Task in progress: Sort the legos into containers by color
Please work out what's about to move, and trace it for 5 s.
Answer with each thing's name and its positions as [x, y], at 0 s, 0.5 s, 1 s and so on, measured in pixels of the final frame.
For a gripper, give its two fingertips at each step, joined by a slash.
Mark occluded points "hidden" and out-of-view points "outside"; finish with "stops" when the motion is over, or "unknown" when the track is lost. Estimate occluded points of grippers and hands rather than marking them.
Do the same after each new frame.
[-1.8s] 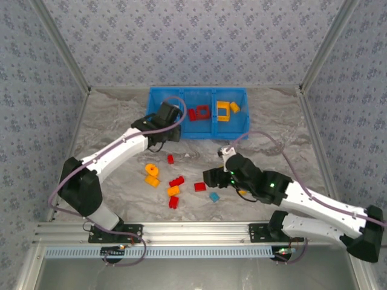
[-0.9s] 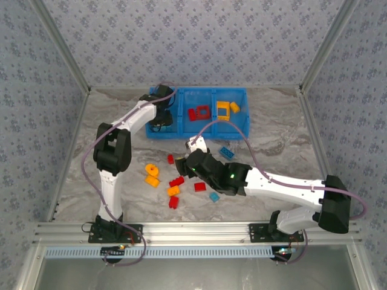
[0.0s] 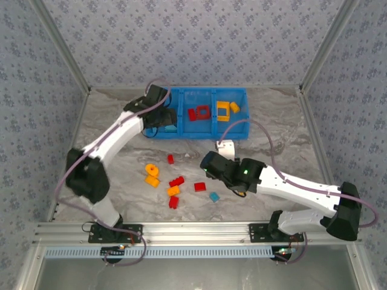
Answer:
small yellow lego brick: [241, 191] hidden [241, 191] [239, 190] [232, 181] [235, 126] hidden hidden [237, 118] stops
robot's left gripper: [156, 122]/[172, 119] [186, 179]/[202, 188] [190, 183]/[205, 192] [190, 182]/[206, 191] [189, 179]/[205, 188] [186, 141]/[204, 145] [191, 139]/[209, 143] [194, 139]/[212, 143] [178, 146]/[196, 148] [190, 159]/[205, 158] [206, 191]/[220, 200]
robot's right gripper: [211, 164]/[228, 163] [234, 191]/[253, 194] [233, 189]/[250, 192] [232, 188]/[243, 189] [228, 180]/[234, 181] [233, 124]/[239, 126] [233, 113]/[239, 114] [230, 116]/[240, 116] [226, 100]/[237, 101] [224, 156]/[237, 154] [239, 183]/[250, 182]

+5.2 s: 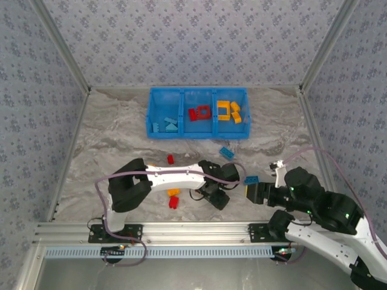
yellow ring-shaped lego: [152, 170] hidden hidden hidden [152, 170] [152, 170] [152, 170] hidden [152, 170] [167, 161] [192, 145]
robot's left gripper: [206, 193]/[219, 204] [209, 196]/[216, 202] [203, 175]/[210, 178] [167, 134]/[174, 134] [162, 125]/[168, 125] [160, 124]/[167, 124] [158, 125]/[169, 124] [126, 139]/[142, 133] [109, 191]/[125, 183] [112, 192]/[127, 184] [134, 173]/[147, 167]
robot's right gripper: [245, 189]/[256, 189] [248, 192]/[260, 193] [240, 191]/[252, 192] [193, 163]/[208, 157] [186, 153]/[202, 148] [186, 153]/[202, 148] [186, 155]/[202, 150] [155, 169]/[170, 159] [147, 173]/[160, 163] [151, 169]/[158, 164] [166, 146]/[175, 141]

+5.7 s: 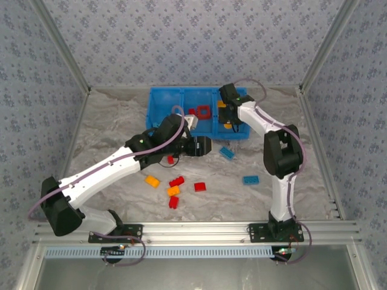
small narrow red lego: [171, 159] hidden hidden hidden hidden hidden hidden hidden hidden [204, 126] [204, 125]
robot's left gripper: [195, 145]/[209, 145] [203, 145]/[218, 147] [214, 149]/[229, 155] [208, 149]/[224, 156] [161, 159]/[178, 157] [163, 163]/[177, 160] [167, 161]/[172, 161] [193, 127]/[198, 127] [199, 120]/[204, 120] [201, 124]/[207, 124] [190, 120]/[204, 117]
robot's right gripper: [225, 119]/[233, 120] [222, 118]/[230, 119] [221, 118]/[230, 120] [221, 115]/[232, 117] [205, 152]/[218, 147] [199, 184]/[213, 177] [198, 183]/[211, 176] [211, 144]/[228, 141] [211, 137]/[228, 135] [207, 138]/[223, 136] [205, 141]/[221, 139]

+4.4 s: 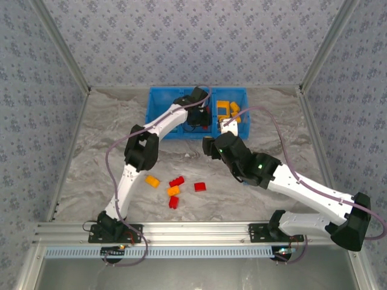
long yellow lego brick: [152, 181] [152, 181] [152, 181] hidden hidden hidden hidden hidden [230, 124] [233, 128] [233, 129]
robot's left gripper: [201, 124]/[207, 123] [194, 124]/[206, 122] [152, 133]/[168, 128] [108, 186]/[123, 181] [106, 192]/[121, 187] [106, 195]/[122, 190] [115, 193]/[130, 188] [158, 163]/[172, 161] [203, 148]/[218, 151] [209, 149]/[225, 153] [211, 146]/[227, 146]
robot's right gripper: [208, 138]/[224, 136] [207, 140]/[223, 138] [180, 165]/[194, 158] [149, 182]/[161, 171] [151, 185]/[160, 176] [151, 184]/[158, 177] [156, 179]/[161, 175] [206, 121]/[213, 120] [230, 122]/[236, 122] [230, 123]/[240, 124] [234, 108]/[247, 109]

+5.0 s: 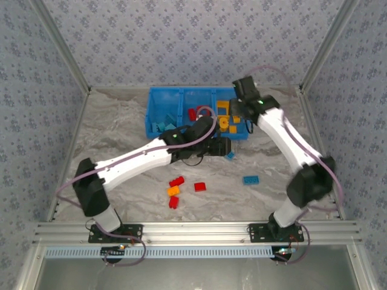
long blue lego brick: [227, 153] [227, 153] [227, 153] [226, 154] [209, 153] hidden hidden [159, 117] stops
robot's left gripper: [212, 146]/[227, 146] [218, 159]/[233, 153] [221, 159]/[232, 149] [222, 158]/[228, 152] [215, 161]/[219, 159] [168, 126]/[173, 124] [156, 113]/[161, 112] [154, 112]/[160, 112] [154, 113]/[165, 112] [139, 101]/[155, 96] [142, 152]/[157, 150]
robot's right gripper: [235, 108]/[248, 109] [246, 151]/[261, 150] [238, 163]/[252, 161] [238, 163]/[252, 161] [237, 163]/[252, 160] [207, 163]/[220, 157] [163, 151]/[179, 143] [161, 146]/[177, 139] [175, 147]/[191, 140] [191, 162]/[206, 155] [207, 168]/[223, 160]

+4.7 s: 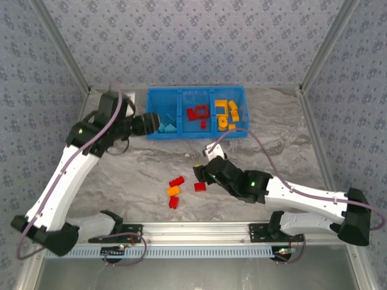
red square lego block: [200, 187] [200, 187] [200, 187] hidden [207, 182] hidden hidden [193, 125] [190, 127] [189, 128] hidden
robot's left gripper: [138, 124]/[155, 121] [145, 157]/[159, 155] [150, 169]/[162, 168] [151, 172]/[162, 171] [151, 172]/[162, 172] [153, 173]/[164, 172] [149, 147]/[163, 144] [160, 134]/[174, 132] [171, 137]/[188, 139] [175, 138]/[192, 141] [217, 152]/[229, 163]
robot's right gripper: [197, 165]/[213, 158] [205, 175]/[221, 166] [202, 188]/[214, 174] [197, 192]/[206, 178] [201, 183]/[209, 174] [205, 182]/[209, 178] [197, 129]/[203, 126] [190, 122]/[196, 121] [187, 123]/[193, 123] [190, 114]/[200, 114] [249, 131]/[262, 133]

